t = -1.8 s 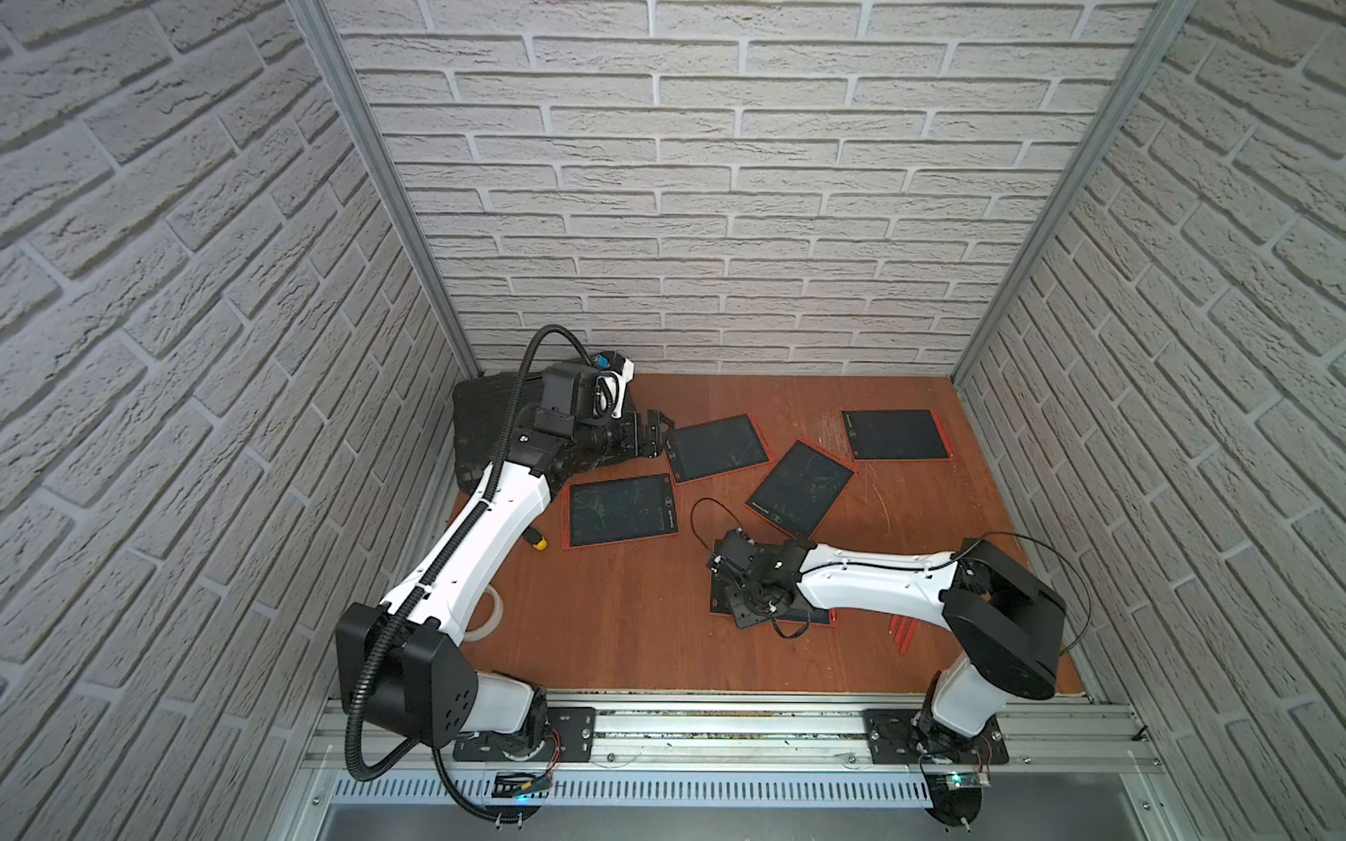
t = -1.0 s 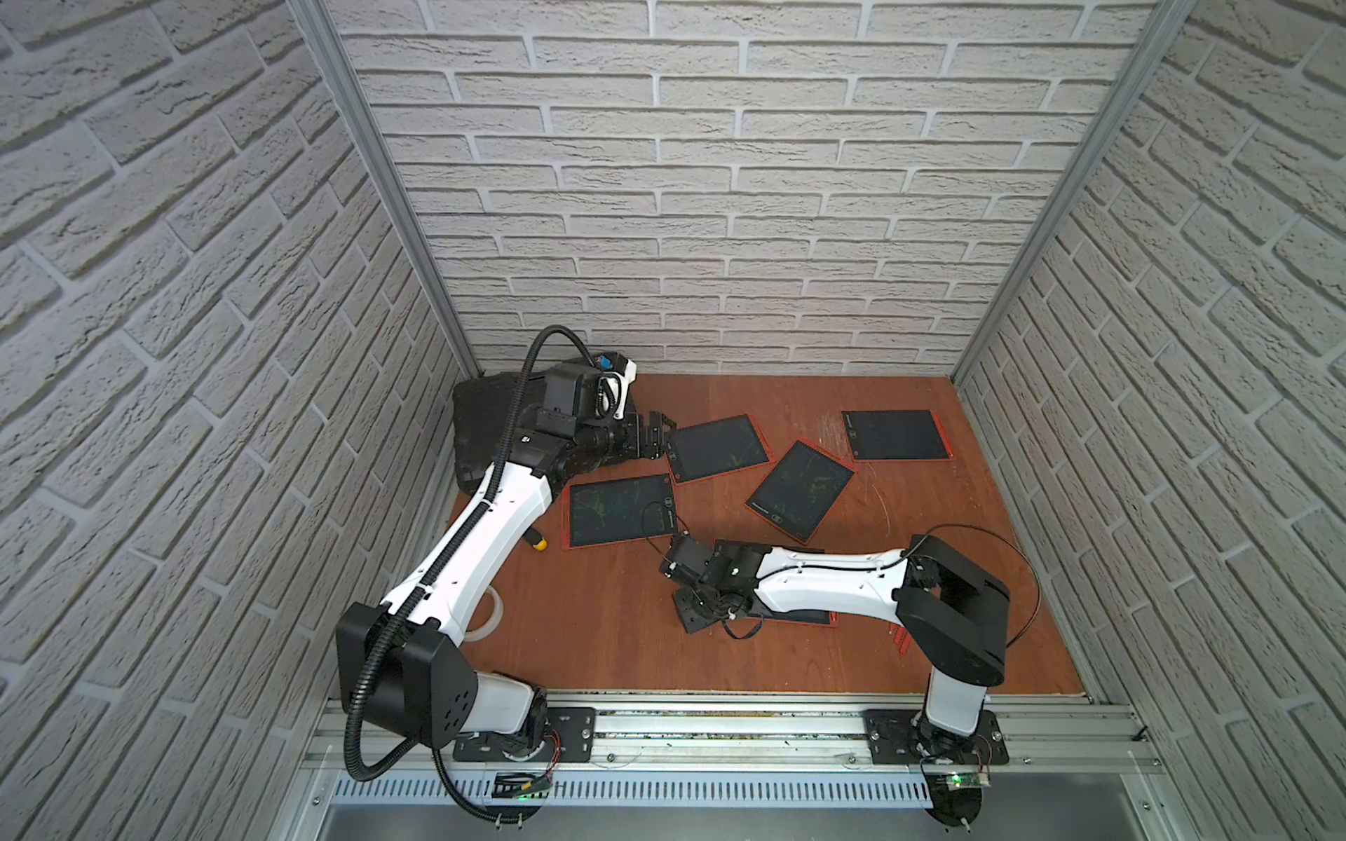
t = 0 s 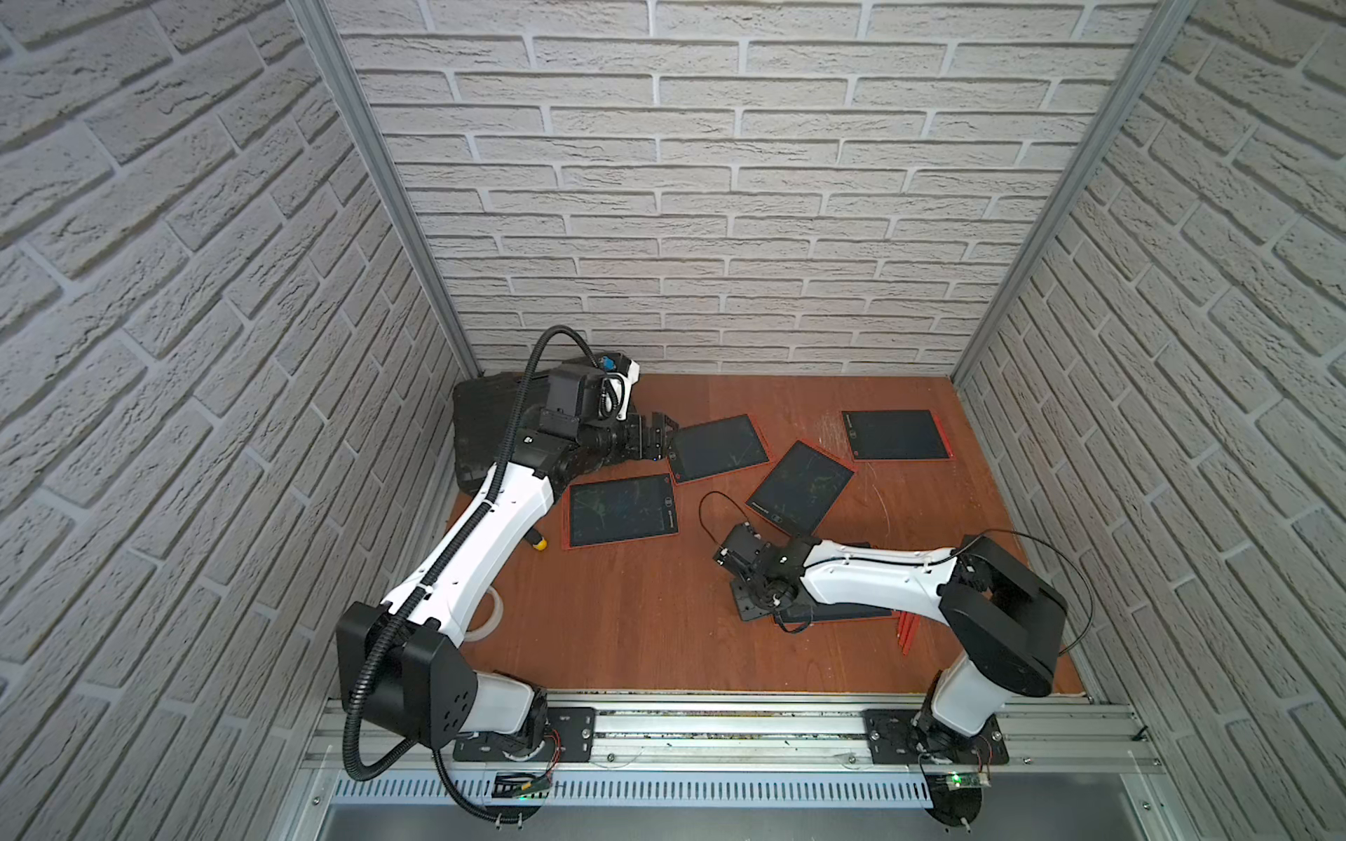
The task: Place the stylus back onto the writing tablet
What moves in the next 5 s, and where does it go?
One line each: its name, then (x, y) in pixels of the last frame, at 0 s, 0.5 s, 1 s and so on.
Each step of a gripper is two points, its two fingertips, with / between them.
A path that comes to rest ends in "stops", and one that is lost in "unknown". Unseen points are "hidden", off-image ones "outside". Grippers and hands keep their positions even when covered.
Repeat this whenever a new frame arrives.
black writing tablet with green scribbles: (801, 488) (801, 488) (801, 488) (801, 484) (798, 468) stops
black writing tablet: (827, 582) (833, 580) (837, 578) (838, 573) (843, 546) (857, 530) (864, 526) (867, 526) (884, 521) (899, 517) (904, 515)
robot's right gripper: (745, 601)/(765, 595) (779, 605)/(802, 600) (822, 640)/(864, 639) (811, 626)/(854, 627) (811, 585)/(850, 585) (838, 560)/(875, 565) (796, 548)/(827, 550) (777, 556)/(808, 557) (801, 547)/(833, 550) (821, 525)/(853, 529) (816, 477)/(840, 480)

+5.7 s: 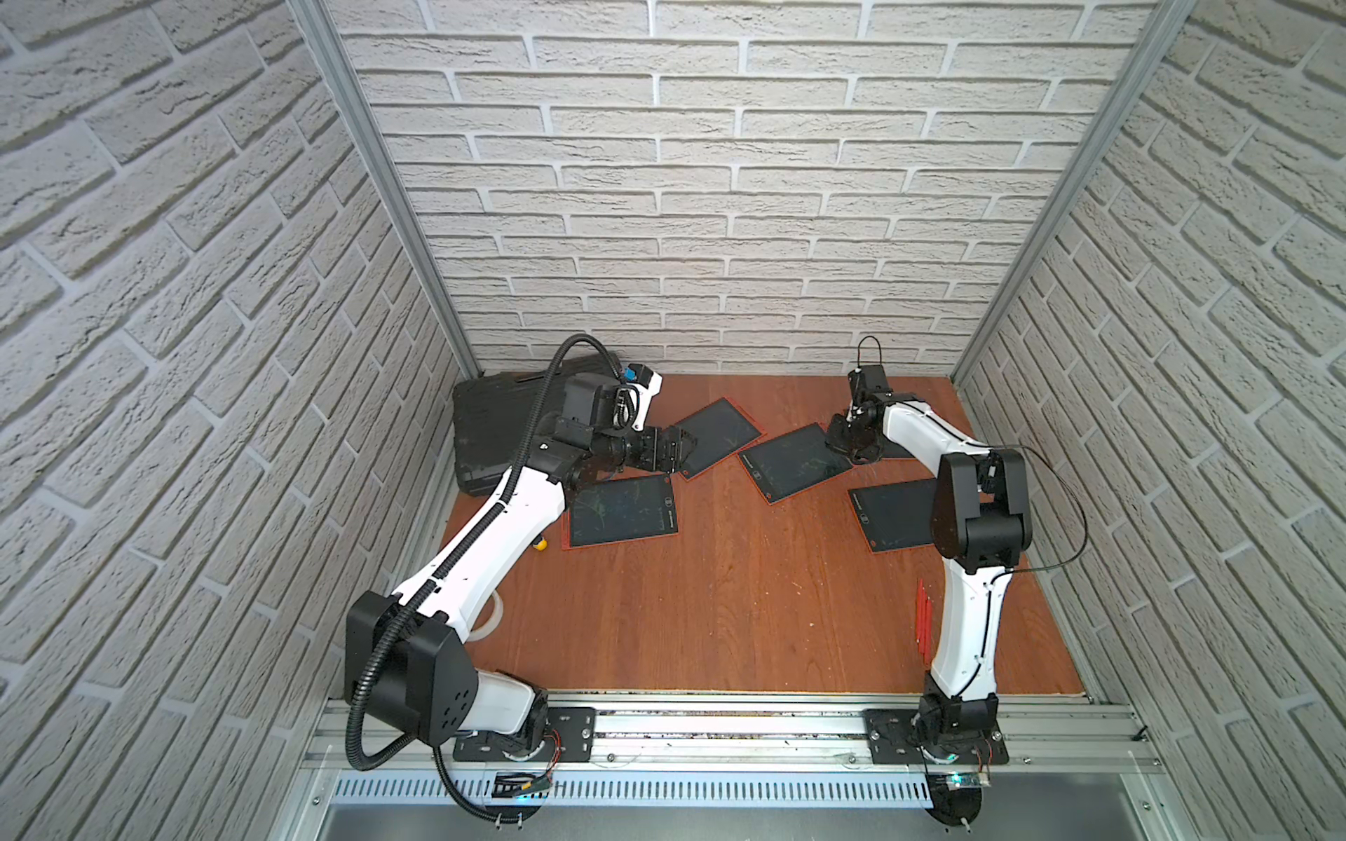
black writing tablet with green scribbles: (795, 460) (795, 460) (793, 462) (789, 464) (768, 483) (758, 504) (756, 532) (750, 571) (755, 599) stops
robot's left gripper: (653, 434)/(696, 443) (656, 434)/(699, 443) (656, 434)/(699, 443) (657, 433)/(699, 442) (656, 432)/(699, 441) (656, 432)/(699, 441) (656, 432)/(700, 442) (659, 434)/(703, 444) (675, 441)/(718, 454) (696, 455)/(739, 473) (701, 472)/(743, 488)
robot's right gripper: (836, 447)/(841, 449) (845, 454)/(845, 454) (853, 456)/(854, 457) (846, 458)/(847, 459) (822, 476)/(822, 477) (815, 526)/(815, 526) (811, 555)/(812, 555) (807, 599)/(809, 599) (823, 615)/(828, 614) (862, 572)/(876, 574) (939, 561)/(961, 575)

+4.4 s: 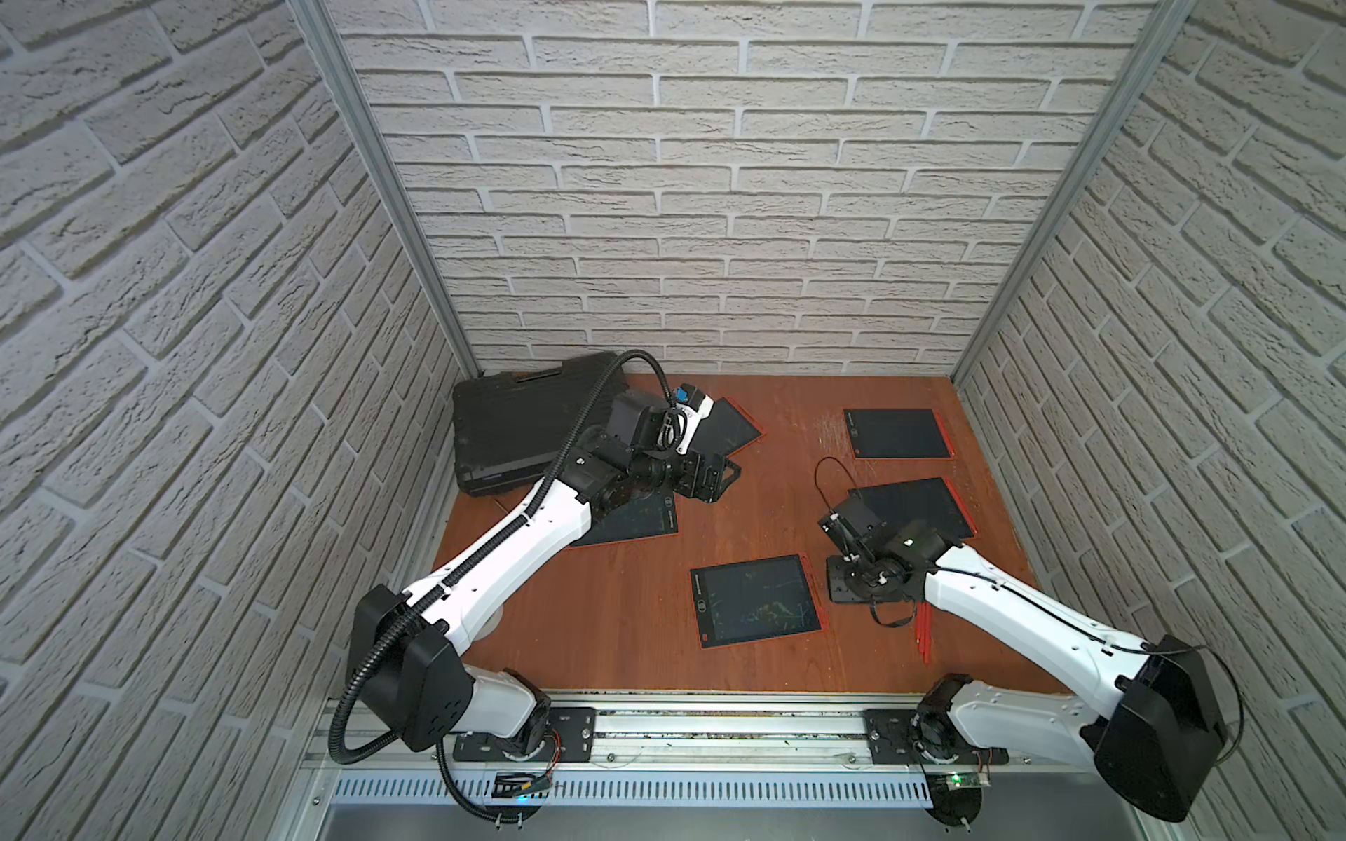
red stylus: (919, 620) (919, 620) (919, 620) (919, 620) (919, 620) (919, 620) (919, 620) (919, 620) (916, 617) (893, 608) (849, 595)
robot's left gripper: (694, 454)/(738, 471) (698, 467)/(740, 484) (708, 485)/(754, 500) (711, 482)/(760, 493) (723, 458)/(767, 479) (727, 462)/(769, 484) (726, 458)/(767, 474) stops
robot's right gripper: (841, 585)/(852, 585) (924, 556)/(946, 567) (943, 581)/(964, 595) (931, 590)/(951, 605) (920, 590)/(940, 604) (914, 595)/(925, 603) (914, 599)/(924, 606) (913, 599)/(923, 605) (907, 595)/(916, 601) (894, 591)/(900, 594) (844, 574)/(849, 575)

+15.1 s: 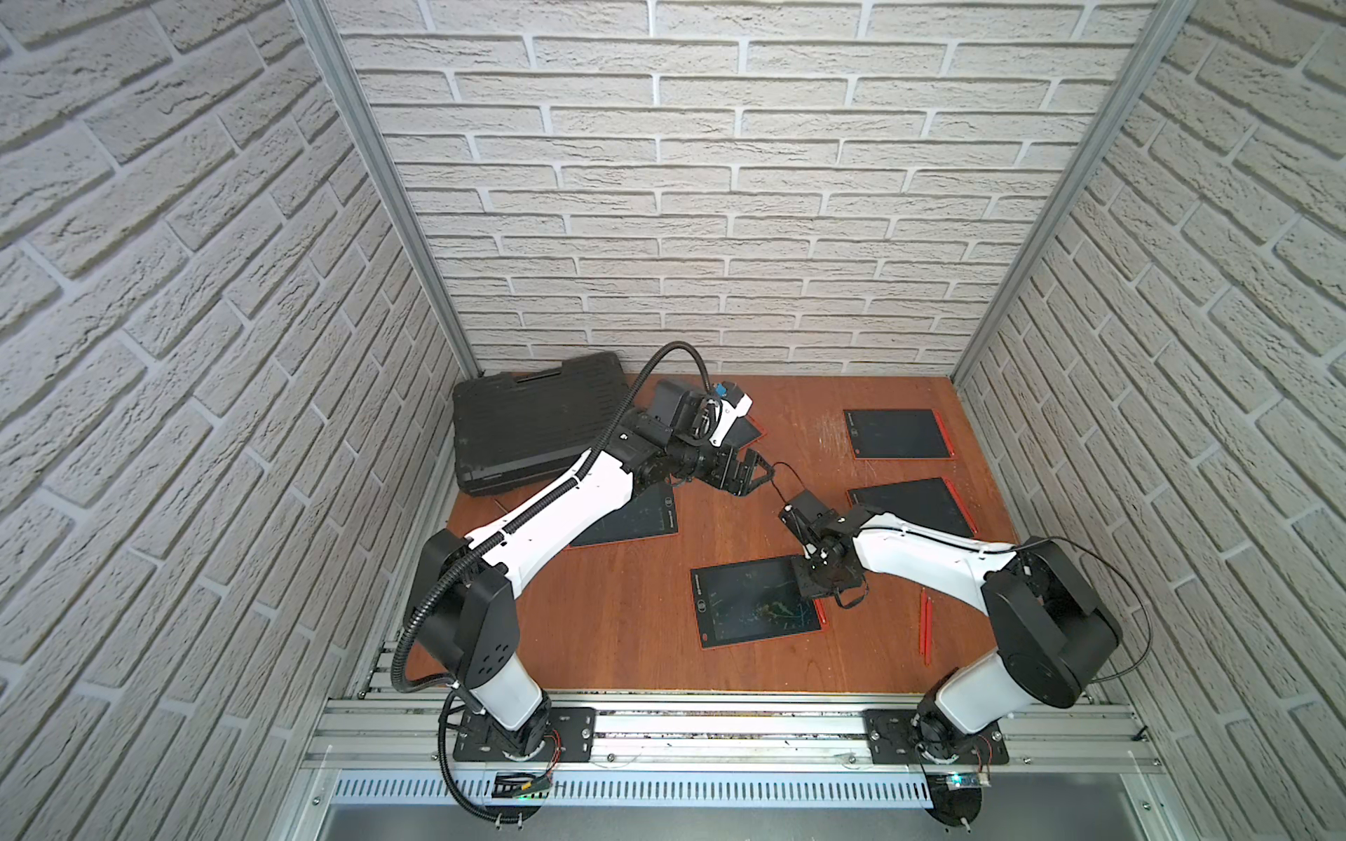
black writing tablet: (911, 513) (911, 513) (911, 513) (911, 513) (911, 513) (911, 513) (911, 503) (911, 491) (910, 480) stops
robot's left gripper: (734, 457)/(773, 475) (735, 458)/(774, 475) (734, 457)/(773, 475) (737, 462)/(778, 482) (740, 465)/(780, 485) (740, 465)/(781, 486) (740, 465)/(780, 486) (739, 467)/(779, 488) (740, 467)/(780, 489) (736, 467)/(777, 490) (684, 520)/(734, 527)
robot's right gripper: (814, 588)/(815, 588) (810, 584)/(811, 583) (814, 579)/(822, 578) (850, 568)/(877, 575) (868, 550)/(903, 578) (877, 534)/(906, 574) (888, 505)/(910, 546) (895, 485)/(915, 525) (895, 472)/(915, 509) (872, 505)/(901, 537) (828, 546)/(863, 563)

